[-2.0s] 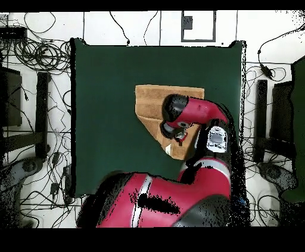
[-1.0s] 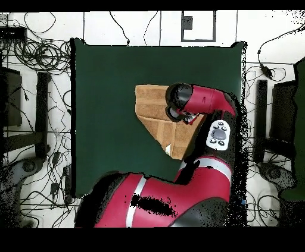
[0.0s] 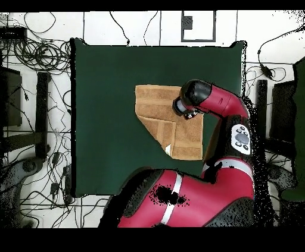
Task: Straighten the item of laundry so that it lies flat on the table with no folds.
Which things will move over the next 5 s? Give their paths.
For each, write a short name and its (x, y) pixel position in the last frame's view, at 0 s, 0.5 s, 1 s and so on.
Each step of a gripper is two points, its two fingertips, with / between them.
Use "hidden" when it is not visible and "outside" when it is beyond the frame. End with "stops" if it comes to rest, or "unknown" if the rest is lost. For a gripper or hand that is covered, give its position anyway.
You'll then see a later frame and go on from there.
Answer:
tan towel: (172, 119) (172, 119) (172, 119) (172, 119) (172, 119) (171, 119) (168, 120) (166, 121) (165, 121) (161, 122) (153, 124)
gripper: (182, 109)/(187, 117) (181, 108)/(185, 115) (181, 107)/(185, 115) (181, 107)/(184, 115) (180, 107)/(183, 115) (176, 109)/(179, 118) (167, 113)/(171, 121) (165, 114)/(168, 122) (164, 114)/(168, 122) (160, 115)/(164, 124) (152, 116)/(155, 125)

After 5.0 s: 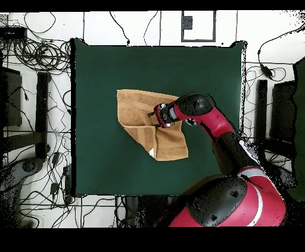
tan towel: (152, 124) (147, 125) (145, 126) (144, 126) (144, 127) (144, 127) (144, 127) (144, 127) (144, 127) (144, 129) (143, 130)
gripper: (149, 117)/(153, 125) (144, 118)/(147, 126) (139, 120)/(143, 129) (138, 121)/(142, 129) (136, 123)/(140, 132) (128, 130)/(131, 138) (126, 131)/(129, 140) (125, 130)/(129, 138) (124, 129)/(128, 137) (120, 130)/(123, 138) (117, 132)/(120, 140)

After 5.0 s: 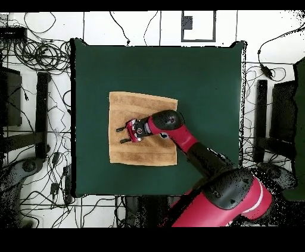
tan towel: (143, 130) (143, 129) (147, 126) (153, 123) (156, 122) (155, 123) (154, 123) (152, 123) stops
gripper: (117, 132)/(120, 140) (118, 132)/(125, 138) (126, 124)/(133, 129) (139, 115)/(145, 122) (146, 113)/(150, 121) (142, 115)/(146, 123) (136, 117)/(139, 125) (132, 117)/(136, 124) stops

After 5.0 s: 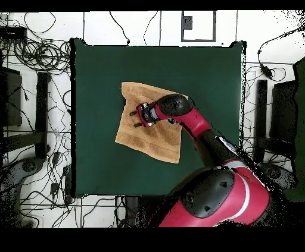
tan towel: (152, 122) (152, 122) (150, 122) (146, 122) (142, 123) stops
gripper: (131, 115)/(135, 124) (132, 115)/(134, 124) (129, 115)/(132, 124) (122, 118)/(125, 126) (115, 121)/(118, 130) (115, 122)/(121, 129) (120, 121)/(127, 126) (122, 118)/(128, 125) (127, 119)/(130, 128) (114, 126)/(117, 135) (103, 132)/(106, 140)

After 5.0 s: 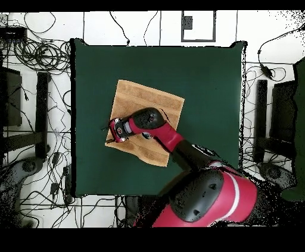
tan towel: (143, 123) (143, 123) (143, 123) (143, 123) (143, 123) (143, 123) (143, 123) (144, 122) (145, 121) (150, 118) (155, 117)
gripper: (103, 132)/(106, 140) (100, 136)/(104, 144) (100, 136)/(104, 144) (100, 135)/(104, 143) (100, 134)/(104, 142) (101, 131)/(104, 140) (101, 131)/(104, 139) (99, 132)/(103, 140) (100, 134)/(107, 140) (121, 125)/(128, 131) (136, 119)/(142, 125)

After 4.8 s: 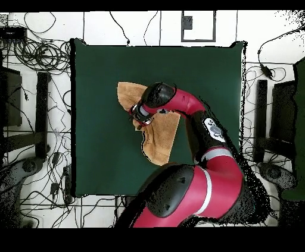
tan towel: (154, 117) (156, 116) (158, 115) (160, 113) (161, 111) (163, 110) (166, 109) (169, 108) (171, 108) (173, 106) (175, 104)
gripper: (132, 121)/(138, 127) (137, 119)/(143, 125) (138, 119)/(144, 125) (140, 119)/(147, 123) (143, 118)/(151, 121) (145, 117)/(152, 121) (147, 116)/(155, 120) (150, 114)/(158, 119) (152, 114)/(159, 118) (153, 114)/(161, 118) (156, 111)/(164, 115)

